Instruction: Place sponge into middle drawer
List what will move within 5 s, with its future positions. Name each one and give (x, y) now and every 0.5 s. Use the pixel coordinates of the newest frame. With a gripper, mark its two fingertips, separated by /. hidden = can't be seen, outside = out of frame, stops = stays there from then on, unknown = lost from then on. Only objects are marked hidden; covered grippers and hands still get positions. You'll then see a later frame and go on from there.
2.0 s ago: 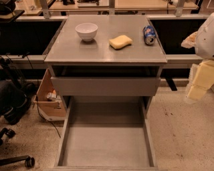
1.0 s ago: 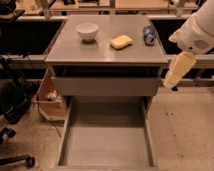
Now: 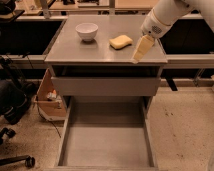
yellow sponge: (120, 42) (120, 42) (120, 42) (120, 42) (120, 42) (120, 42) (118, 43) (117, 43) (116, 47) (115, 51) (117, 61)
robot gripper: (134, 62)/(142, 29) (124, 59)/(135, 31) (115, 55)/(129, 32) (108, 52)/(124, 33) (108, 51)/(124, 34) (109, 49)/(123, 35) (111, 48)/(122, 37) (111, 48)/(121, 37) (111, 52)/(121, 40) (111, 56)/(120, 44) (113, 66)/(121, 52)

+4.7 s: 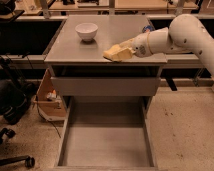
yellow sponge: (115, 53) (118, 65) (121, 77) (123, 88) (125, 97) (126, 106) (123, 119) (121, 128) (119, 130) (114, 134) (109, 137)
robot gripper: (111, 57)/(120, 45) (114, 71)/(122, 56) (116, 84)/(124, 67) (119, 97)/(126, 77) (121, 106)/(128, 86) (122, 116)/(128, 96) (120, 128)/(125, 109) (119, 137)/(123, 118) (117, 139)/(121, 120) (112, 142)/(116, 125) (106, 145)/(111, 129)

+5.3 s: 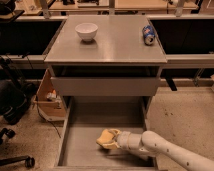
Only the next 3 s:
robot gripper: (103, 146)/(109, 131) (101, 146)/(107, 131) (101, 146)/(107, 131) (100, 148)/(107, 131) (99, 152)/(108, 129) (104, 155)/(115, 125) (114, 154)/(125, 124)

